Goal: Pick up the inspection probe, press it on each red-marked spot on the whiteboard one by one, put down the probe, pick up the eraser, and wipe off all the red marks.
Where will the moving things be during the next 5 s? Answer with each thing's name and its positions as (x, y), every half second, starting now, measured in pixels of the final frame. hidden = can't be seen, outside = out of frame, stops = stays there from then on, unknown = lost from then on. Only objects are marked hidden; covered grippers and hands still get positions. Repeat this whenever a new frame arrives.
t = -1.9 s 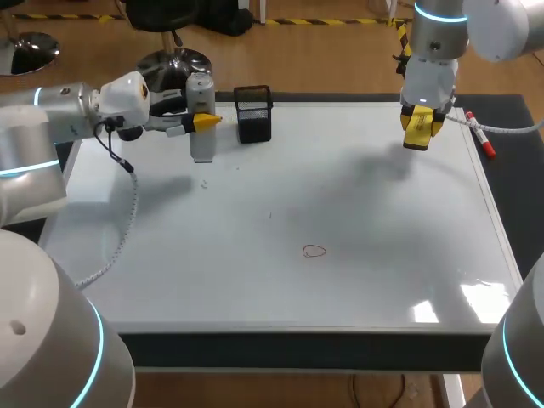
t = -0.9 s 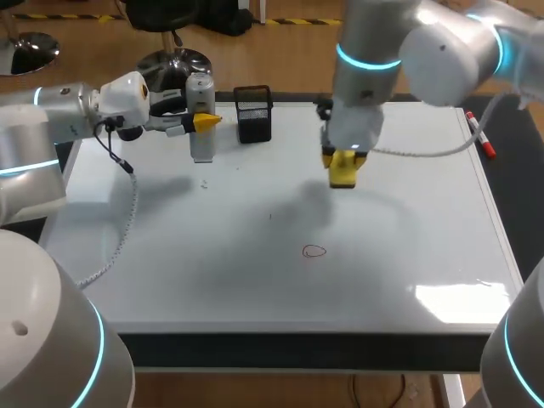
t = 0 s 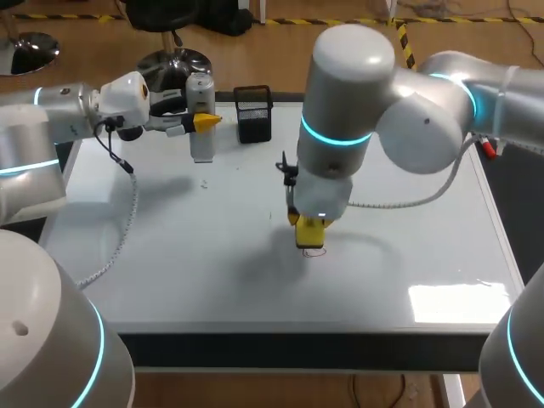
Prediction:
yellow whiteboard eraser: (310, 224) (306, 231) (302, 239) (300, 245) (300, 244) (302, 245) (312, 248) (327, 252) (343, 230) (359, 208) (375, 186)
robot's right gripper: (310, 222) (301, 242) (299, 246) (300, 244) (300, 245) (303, 246) (313, 250) (328, 254) (339, 254) (346, 232) (374, 187)

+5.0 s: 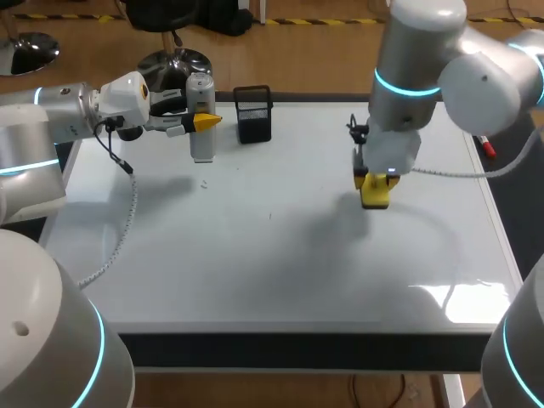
yellow whiteboard eraser: (375, 186) (389, 167) (403, 152) (407, 152) (403, 149) (381, 139) (356, 133) (342, 130) (338, 131) (335, 132) (332, 133)
robot's right gripper: (374, 187) (391, 159) (403, 152) (407, 152) (404, 150) (382, 139) (356, 134) (342, 131) (336, 131) (333, 135) (333, 136)

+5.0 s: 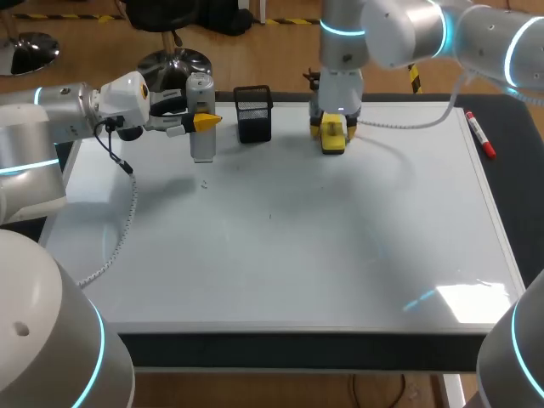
gray inspection probe: (201, 118) (201, 118) (201, 118) (201, 118) (201, 118) (201, 118) (201, 118) (207, 109) (220, 87) (237, 60) (248, 57)
robot's left gripper: (212, 104) (212, 104) (212, 104) (212, 104) (212, 104) (212, 104) (212, 104) (215, 100) (229, 75) (247, 44) (259, 42)
robot's right gripper: (333, 136) (339, 125) (363, 101) (385, 80) (398, 71) (408, 70) stops

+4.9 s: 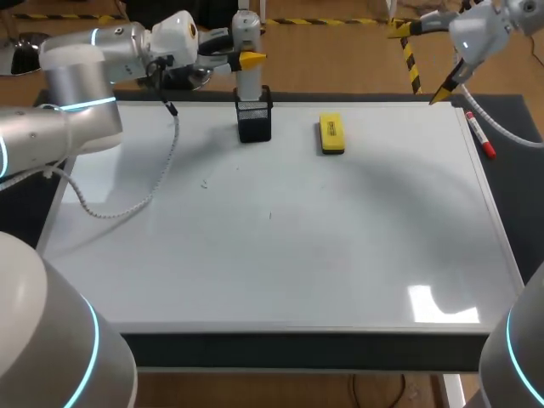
gray inspection probe: (247, 57) (252, 59) (255, 63) (254, 69) (254, 76) (253, 82) (253, 87) (253, 90) stops
robot's left gripper: (258, 42) (262, 44) (264, 47) (263, 53) (261, 60) (262, 67) (262, 74) stops

